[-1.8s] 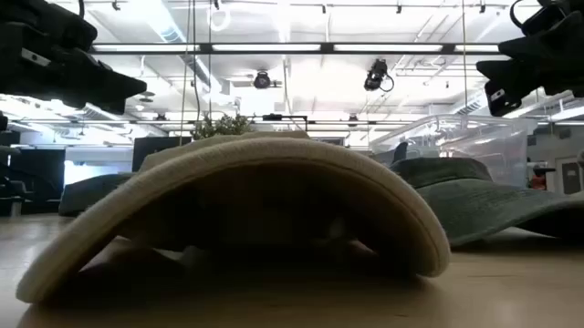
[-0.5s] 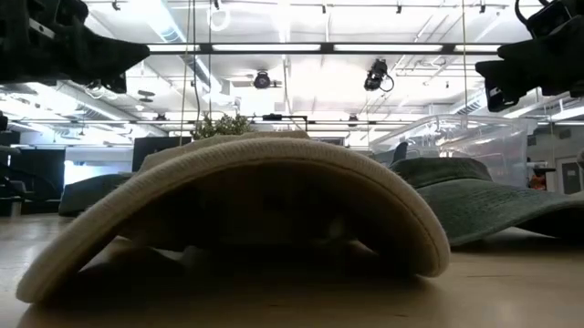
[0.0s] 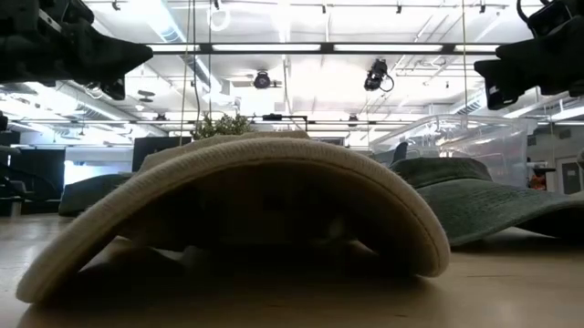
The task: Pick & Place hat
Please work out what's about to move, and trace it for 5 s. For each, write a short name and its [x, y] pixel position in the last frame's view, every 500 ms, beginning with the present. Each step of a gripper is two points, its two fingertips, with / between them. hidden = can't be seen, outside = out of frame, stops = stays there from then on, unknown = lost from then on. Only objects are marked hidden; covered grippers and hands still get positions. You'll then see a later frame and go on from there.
dark gray-green visor: [119, 193] [119, 193] [119, 193] [119, 194] [121, 192] [161, 172] [226, 142] [290, 112] [302, 124] [300, 146] [294, 157]
robot's left gripper: [154, 56]/[153, 54] [168, 72]/[166, 57] [167, 136]/[175, 124] [159, 185]/[171, 178] [168, 194]/[169, 194] [203, 84]/[203, 84] [249, 51]/[250, 50] [300, 77]/[301, 76] [315, 113]/[316, 112] [311, 124]/[312, 123] [295, 138]/[297, 137]
robot's right gripper: [495, 54]/[475, 67] [484, 19]/[468, 32] [454, 8]/[441, 22] [414, 49]/[404, 58] [407, 55]/[398, 64] [406, 51]/[397, 61] [404, 47]/[396, 57] [405, 50]/[396, 60] [406, 52]/[397, 61] [409, 60]/[399, 68] [409, 62]/[400, 70]

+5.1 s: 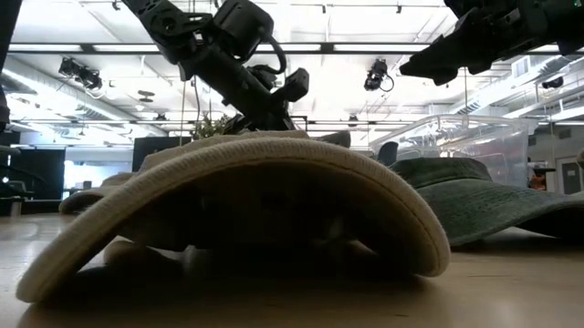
beige visor: [234, 211] [234, 211] [234, 211] [234, 211] [234, 211] [234, 211] [196, 197] stops
green denim visor: [491, 202] [491, 202] [490, 202] [489, 202] [488, 202] [491, 204] [374, 149] [327, 93] [321, 113] [336, 143] hidden
robot's left gripper: [294, 139]/[297, 137] [296, 130]/[305, 125] [297, 80]/[304, 75] [275, 84]/[278, 80] [268, 79]/[270, 72] [267, 76]/[269, 69] [291, 65]/[289, 58] [297, 63]/[297, 57] [293, 70]/[292, 64] stops
robot's right gripper: [409, 62]/[400, 70] [414, 57]/[403, 67] [386, 69]/[374, 82] [415, 160]/[399, 169] [415, 176]/[403, 180] [421, 176]/[419, 176] [355, 114]/[354, 114] [328, 74]/[327, 74] [329, 107]/[329, 106] [338, 142]/[337, 141] [332, 139]/[326, 135]

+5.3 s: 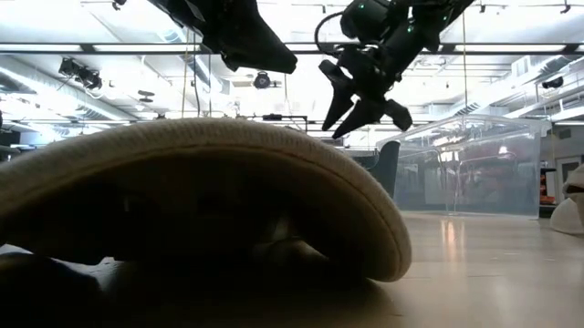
beige visor: [198, 197] [198, 197] [198, 197] [198, 197] [198, 197] [207, 198] [245, 200] stops
dark green visor: hidden hidden hidden hidden hidden hidden [94, 119] [215, 94] [304, 89] hidden hidden
robot's left gripper: [293, 70]/[294, 64] [244, 50]/[243, 44] [57, 80]/[60, 63] outside outside outside [86, 77]/[86, 76] [237, 59]/[238, 59] [299, 68]/[300, 68] [318, 124]/[319, 124] [315, 157]/[317, 157]
robot's right gripper: [332, 135]/[323, 128] [359, 62]/[349, 62] [380, 51]/[370, 59] [380, 59]/[368, 66] [371, 51]/[359, 57] [368, 48]/[355, 54] [338, 16]/[327, 22] [348, 51]/[341, 52] [411, 97]/[404, 98] [416, 100]/[408, 100] [419, 101]/[410, 101]

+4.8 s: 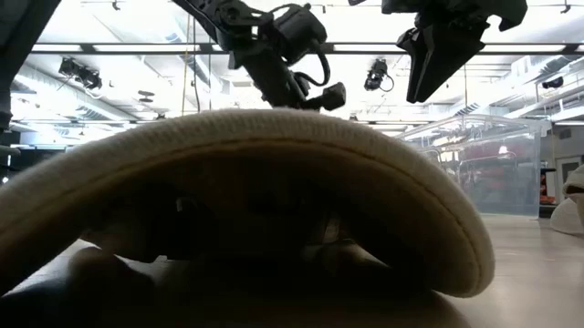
dark green visor: hidden hidden hidden hidden hidden hidden [342, 146] [341, 146] [338, 136] [333, 103] [322, 87]
teal visor: hidden hidden [391, 166] [391, 166] [392, 165] [394, 165] [396, 164] [393, 163] [382, 159] stops
robot's left gripper: [315, 155]/[317, 155] [332, 127]/[333, 126] [322, 134]/[323, 134] [317, 144]/[318, 143] [320, 134]/[328, 132] [294, 74]/[303, 69] [280, 71]/[288, 67] [279, 72]/[288, 68] [273, 75]/[282, 72] stops
robot's right gripper: [418, 101]/[410, 101] [420, 101]/[411, 102] [420, 101]/[411, 102] [423, 103]/[413, 103] [405, 100]/[398, 96] [396, 97]/[383, 88] [392, 124]/[375, 111] [366, 140]/[355, 126] [357, 115]/[356, 113] [362, 70]/[362, 69] [365, 49]/[364, 48]

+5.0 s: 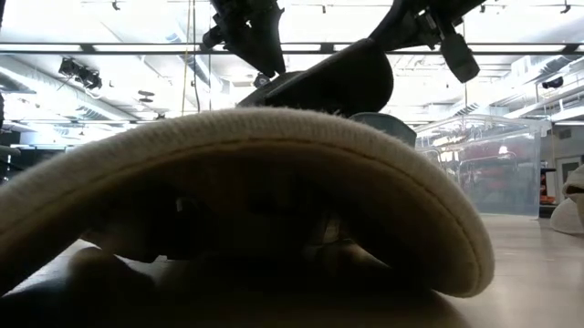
dark gray-green visor: hidden hidden hidden hidden hidden hidden [265, 93] hidden hidden hidden [270, 133]
dark green visor: [321, 86] [332, 100] [343, 115] [347, 130] hidden hidden hidden hidden hidden hidden hidden
teal visor: [380, 157] [380, 157] [380, 157] [380, 157] [380, 157] [370, 157] [367, 157] [372, 157] [378, 157] [384, 158] [389, 159]
robot's left gripper: [272, 76]/[281, 73] [276, 75]/[285, 72] [278, 85]/[287, 83] [298, 132]/[304, 133] [296, 183]/[296, 183] [288, 152]/[288, 152] [269, 49]/[270, 49] [225, 116]/[225, 116] [258, 124]/[258, 123] [258, 124]/[259, 124] [264, 120]/[265, 119]
robot's right gripper: [365, 50]/[365, 49] [378, 92]/[377, 90] [365, 110]/[362, 105] [388, 118]/[377, 106] [397, 92]/[387, 80] [409, 78]/[398, 72] [419, 77]/[406, 78] [427, 81]/[413, 83] [424, 78]/[412, 82] [407, 82]/[404, 87] [402, 105]/[399, 108]

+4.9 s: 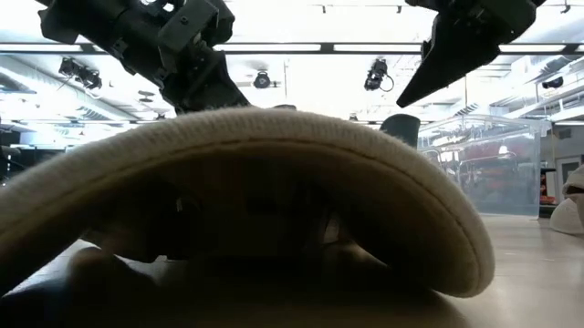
dark gray-green visor: [265, 141] [294, 102] [308, 100] [328, 150] hidden hidden hidden [347, 128] hidden hidden hidden
teal visor: [389, 159] [391, 159] [391, 159] [407, 162] stops
robot's left gripper: [260, 124]/[260, 123] [297, 75]/[297, 75] [303, 69]/[303, 69] [309, 131]/[309, 131] [314, 103]/[317, 101] [312, 98]/[321, 94] [312, 88]/[321, 84] [313, 87]/[321, 83] [312, 98]/[320, 93] [311, 95]/[320, 91] [305, 67]/[313, 62]
robot's right gripper: [401, 102]/[398, 105] [391, 95]/[387, 97] [374, 80]/[375, 73] [332, 73]/[333, 70] [341, 118]/[342, 117] [342, 115]/[337, 110] [336, 119]/[335, 117] [340, 97]/[340, 97] [362, 136]/[362, 136] [366, 127]/[361, 123] [432, 71]/[414, 73]

